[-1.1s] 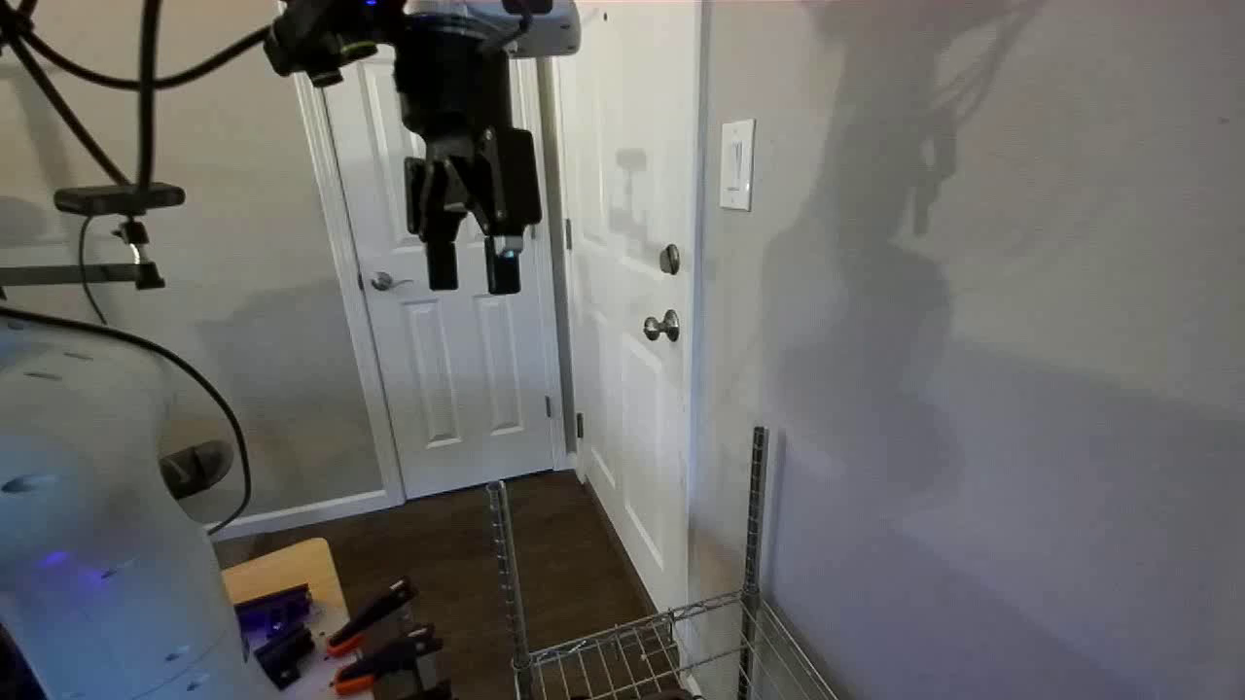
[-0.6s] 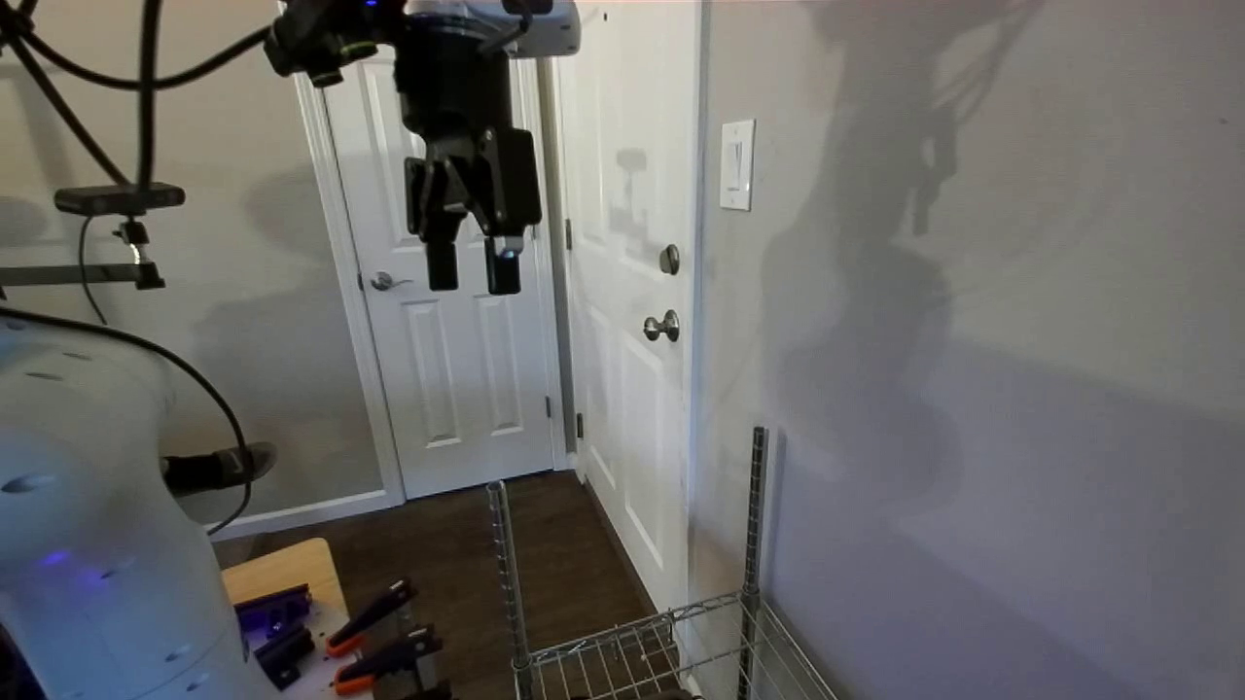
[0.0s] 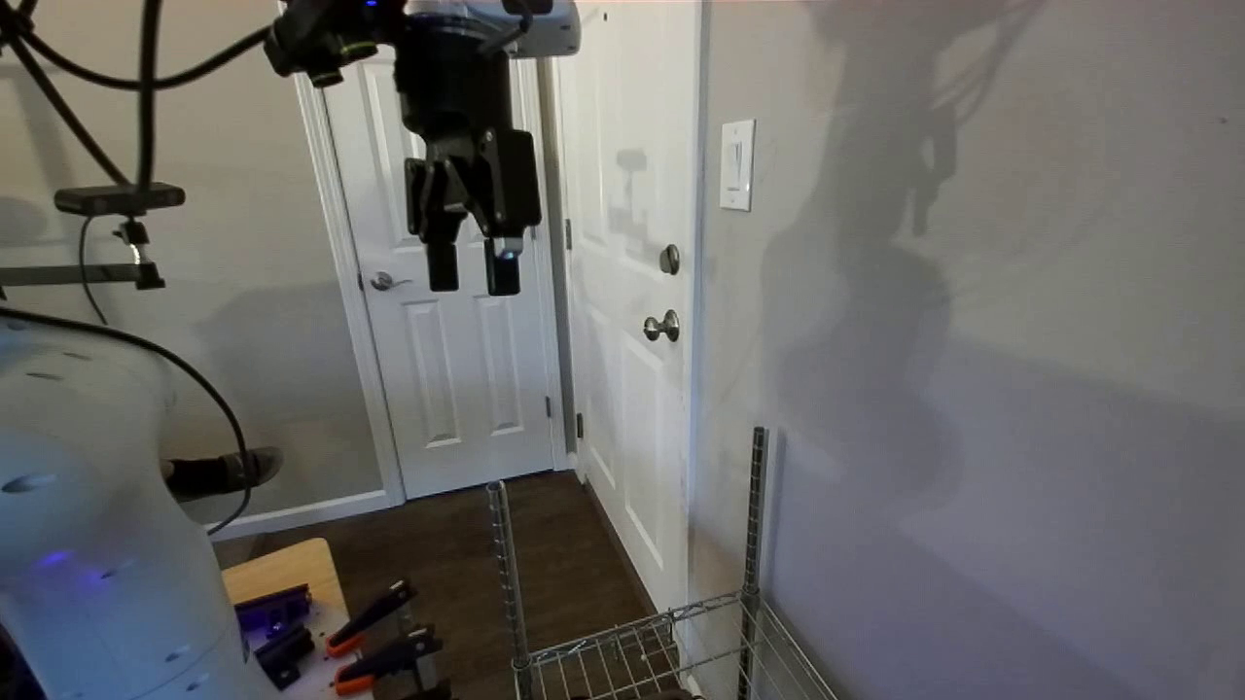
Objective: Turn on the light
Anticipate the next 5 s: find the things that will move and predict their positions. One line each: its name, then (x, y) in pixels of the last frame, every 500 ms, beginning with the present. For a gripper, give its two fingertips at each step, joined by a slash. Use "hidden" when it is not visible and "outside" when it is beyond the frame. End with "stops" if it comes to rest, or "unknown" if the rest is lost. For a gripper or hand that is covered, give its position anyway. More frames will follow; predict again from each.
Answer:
gripper: (502, 295)/(449, 292) (531, 290)/(499, 289) (591, 265)/(589, 265) (621, 245)/(618, 245) (620, 226)/(617, 226) (627, 208)/(625, 208) (637, 196)/(635, 196) (654, 169)/(651, 170) (683, 158)/(681, 159) (716, 148)/(714, 149) (739, 156)/(736, 156)

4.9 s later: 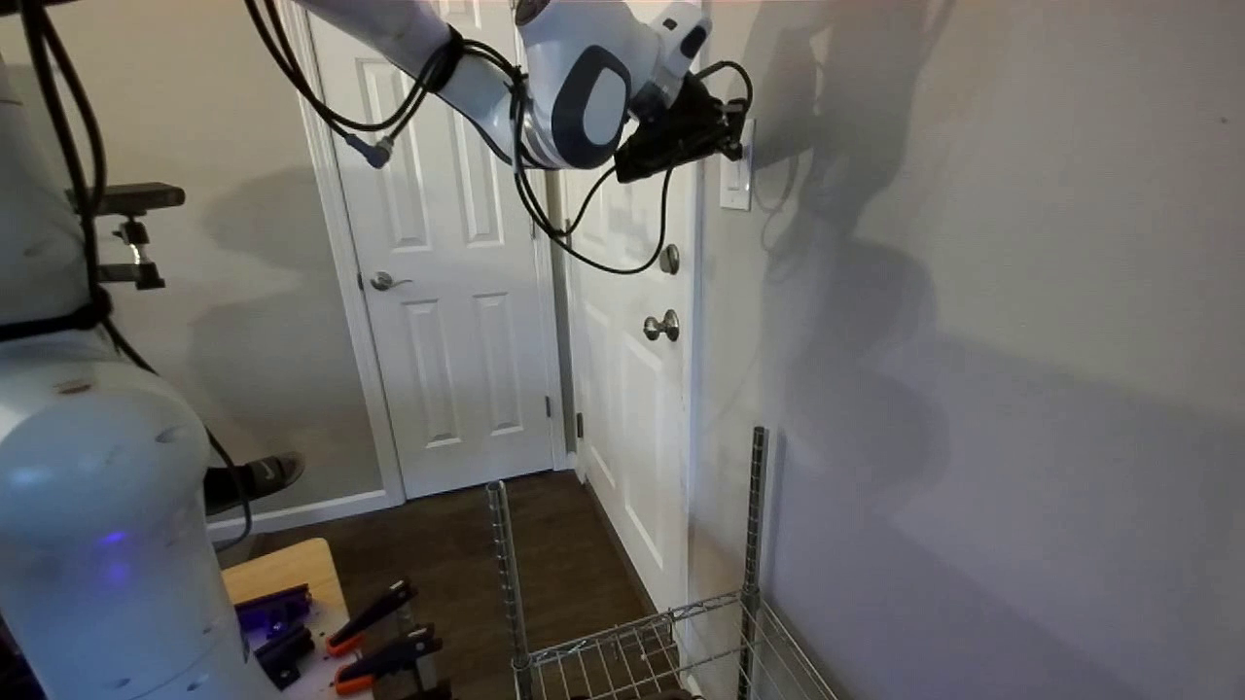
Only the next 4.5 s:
gripper: (740, 154)/(737, 154) (738, 159)/(735, 160) (731, 161)/(728, 162) (708, 157)/(706, 158) (706, 157)/(704, 158) (734, 148)/(731, 148) (736, 148)/(734, 149) (724, 168)/(722, 169) (691, 196)/(689, 196) (679, 221)/(674, 221)

